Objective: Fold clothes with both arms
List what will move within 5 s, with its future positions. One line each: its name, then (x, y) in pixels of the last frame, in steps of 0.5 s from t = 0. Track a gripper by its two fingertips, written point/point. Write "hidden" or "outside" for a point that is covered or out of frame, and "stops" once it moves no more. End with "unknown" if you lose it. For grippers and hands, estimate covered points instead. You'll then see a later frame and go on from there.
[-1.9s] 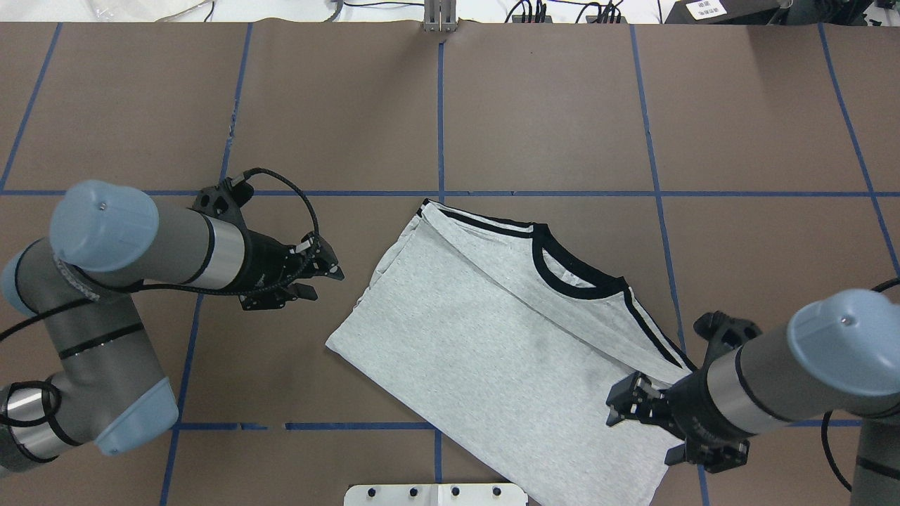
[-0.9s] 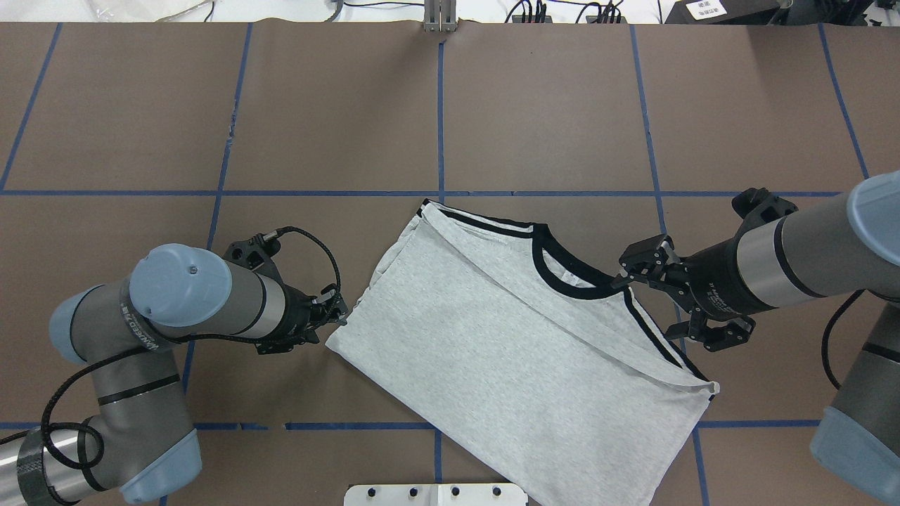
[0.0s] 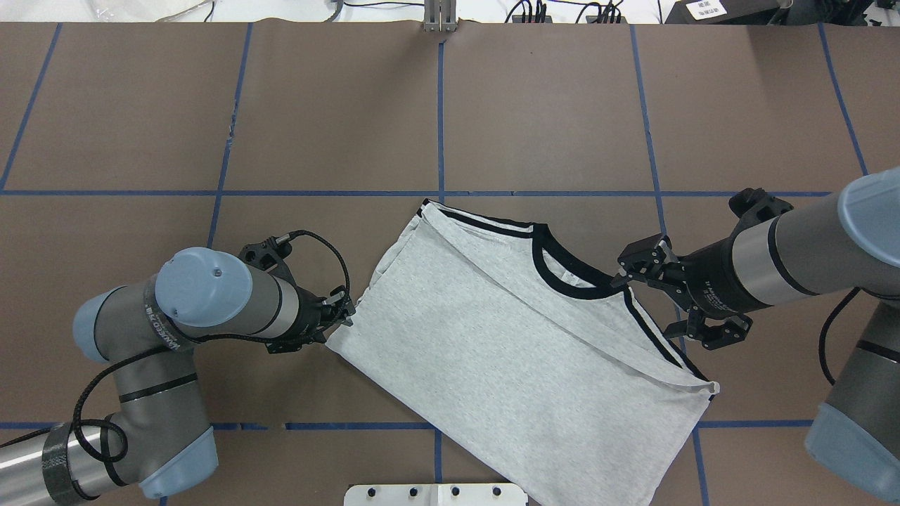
grey T-shirt with black trim: (520, 353) (520, 353) (520, 353) (520, 351) (519, 349) (480, 311) (441, 272) (430, 247) (425, 233) stops
robot's left gripper: (325, 337)/(350, 321) (322, 339)/(347, 322) (325, 349)/(348, 332) (338, 353)/(344, 348) (337, 331)/(338, 330) (310, 247)/(311, 247) (320, 146)/(321, 146) (347, 102)/(347, 102) (352, 90)/(352, 90) (327, 107)/(344, 97) (299, 123)/(316, 114)
robot's right gripper: (615, 283)/(663, 330) (614, 283)/(661, 330) (608, 280)/(655, 326) (608, 279)/(655, 326) (610, 280)/(657, 326) (610, 281)/(656, 326) (596, 276)/(642, 320) (588, 268)/(634, 313) (559, 247)/(602, 291) (504, 254)/(548, 291) (471, 293)/(525, 311)

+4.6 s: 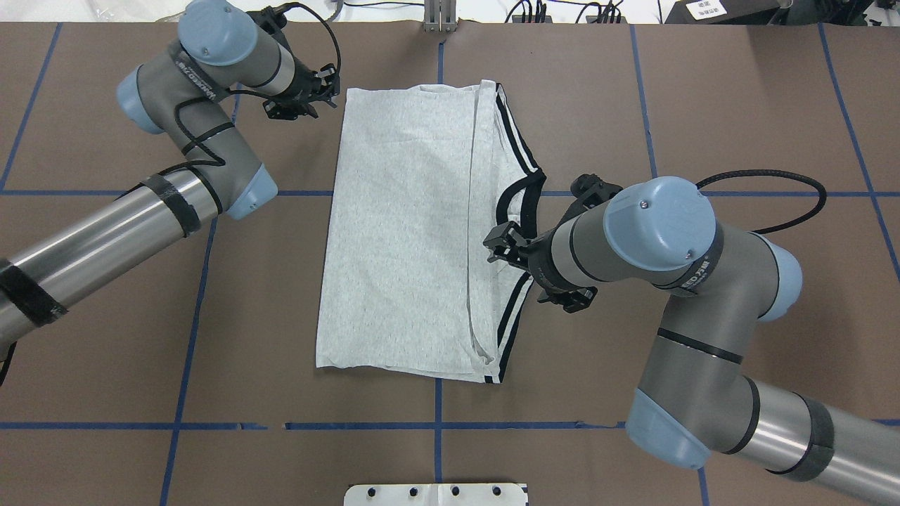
robot's left gripper: (316, 115)/(333, 105) (296, 124)/(314, 115) (293, 126)/(311, 117) (291, 127)/(309, 117) (291, 126)/(309, 117) (292, 126)/(310, 116) (289, 125)/(307, 115) (289, 123)/(307, 113) (284, 125)/(302, 116) stops
robot's right gripper: (492, 261)/(538, 296) (470, 301)/(526, 311) (449, 312)/(504, 302) (454, 323)/(505, 303) (460, 337)/(510, 316) (471, 347)/(520, 325) (527, 355)/(577, 332) (561, 366)/(611, 339) (512, 340)/(563, 315) (482, 319)/(531, 297) (503, 300)/(550, 278)

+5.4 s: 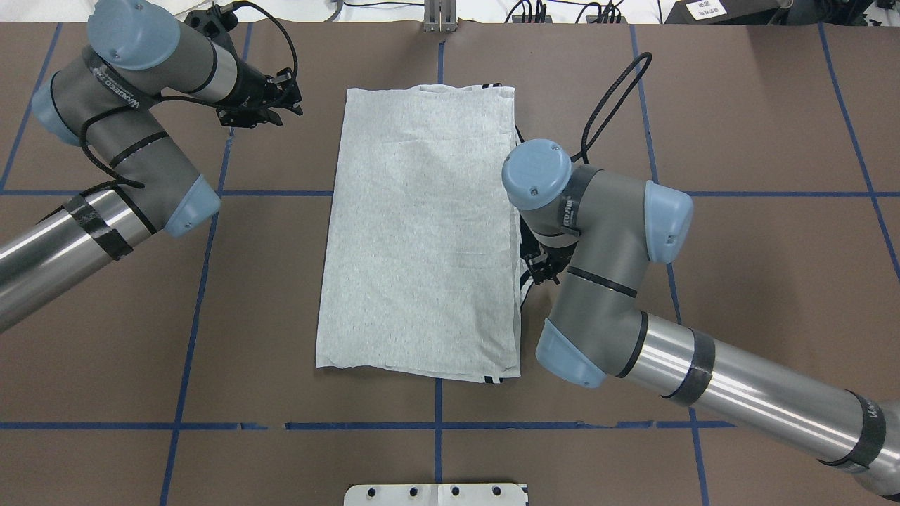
robot's left gripper: (282, 121)/(300, 111) (283, 119)/(302, 109) (281, 121)/(301, 111) (281, 122)/(301, 111) (281, 121)/(300, 111) (281, 121)/(300, 111) (280, 120)/(299, 110) (275, 123)/(294, 113) (274, 124)/(293, 113) (275, 125)/(295, 114) (283, 167)/(304, 150)
robot's right gripper: (556, 280)/(603, 256) (547, 267)/(599, 247) (494, 283)/(548, 292) (469, 316)/(516, 345) (471, 329)/(512, 366) (475, 334)/(515, 371) (476, 338)/(516, 372) (480, 342)/(510, 368) (492, 350)/(495, 353) (485, 343)/(488, 345) (486, 342)/(489, 345)

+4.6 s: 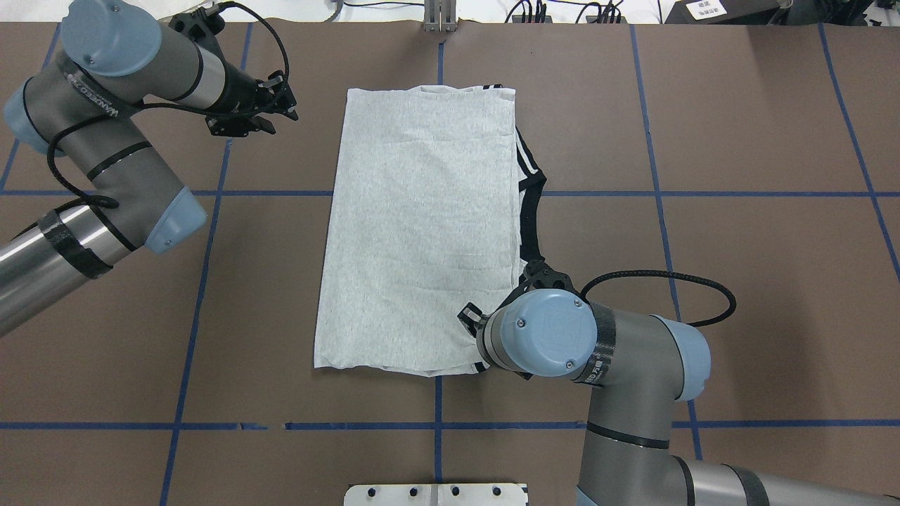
grey T-shirt with black trim: (427, 231) (428, 231) (429, 232) (430, 233) (430, 233) (430, 233) (430, 234) (430, 235) (431, 244) (430, 269) (430, 273)
robot's left gripper: (275, 130)/(295, 117) (287, 193)/(308, 175) (320, 303)/(341, 281) (330, 357)/(352, 335) (323, 373)/(345, 351) (322, 379)/(344, 357) (327, 383)/(345, 365) (337, 376)/(338, 375) (338, 382)/(339, 381) (344, 414)/(344, 413) (353, 357)/(354, 356)
robot's right gripper: (484, 342)/(488, 345) (488, 342)/(491, 345) (498, 344)/(501, 347) (500, 345)/(503, 348) (500, 345)/(503, 348) (500, 345)/(503, 348) (499, 344)/(502, 347) (499, 344)/(502, 347) (501, 349)/(504, 351) (507, 374)/(510, 377) (515, 310)/(518, 313)

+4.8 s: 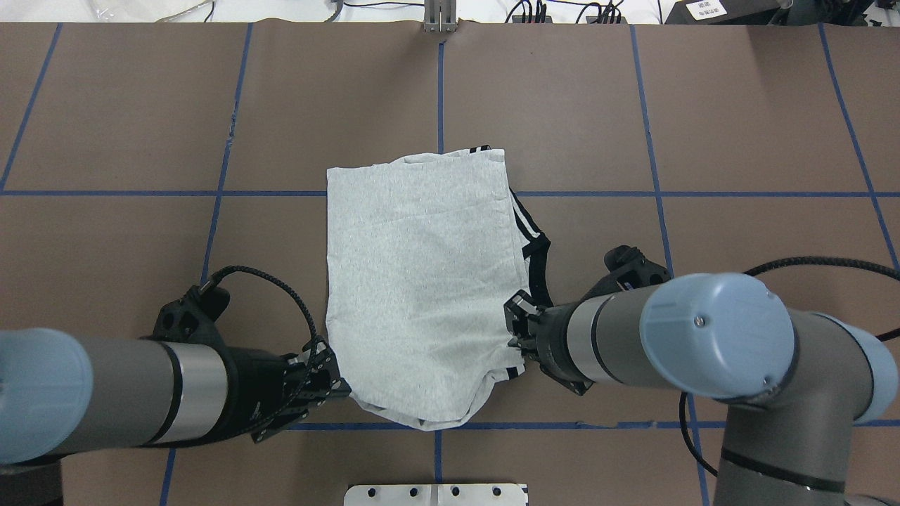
grey T-shirt with black trim: (429, 284) (431, 259) (431, 239) (430, 234) (429, 229) (428, 225) stops
robot's left gripper: (345, 390)/(346, 389) (350, 301)/(351, 300) (332, 232)/(333, 231) (332, 192)/(333, 191) (332, 181)/(332, 181) (329, 180)/(330, 180) (312, 150)/(320, 144) (277, 127)/(309, 107) (189, 105)/(236, 98) (54, 82)/(102, 97) outside
robot's right gripper: (513, 344)/(516, 348) (507, 270)/(510, 274) (496, 222)/(499, 226) (485, 188)/(487, 191) (469, 171)/(471, 174) (475, 161)/(477, 165) (489, 128)/(513, 155) (526, 93)/(563, 124) (625, 108)/(671, 122) (779, 138)/(825, 138) (885, 162)/outside

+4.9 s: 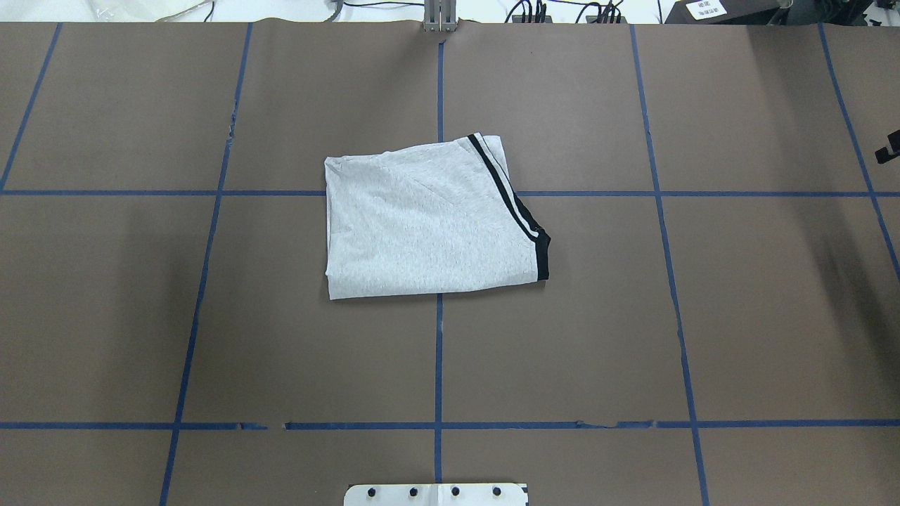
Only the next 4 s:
robot's right gripper: (877, 159)/outside (891, 170)/outside (884, 153)/outside (872, 169)/outside (866, 170)/outside (862, 164)/outside (863, 162)/outside (880, 167)/outside outside

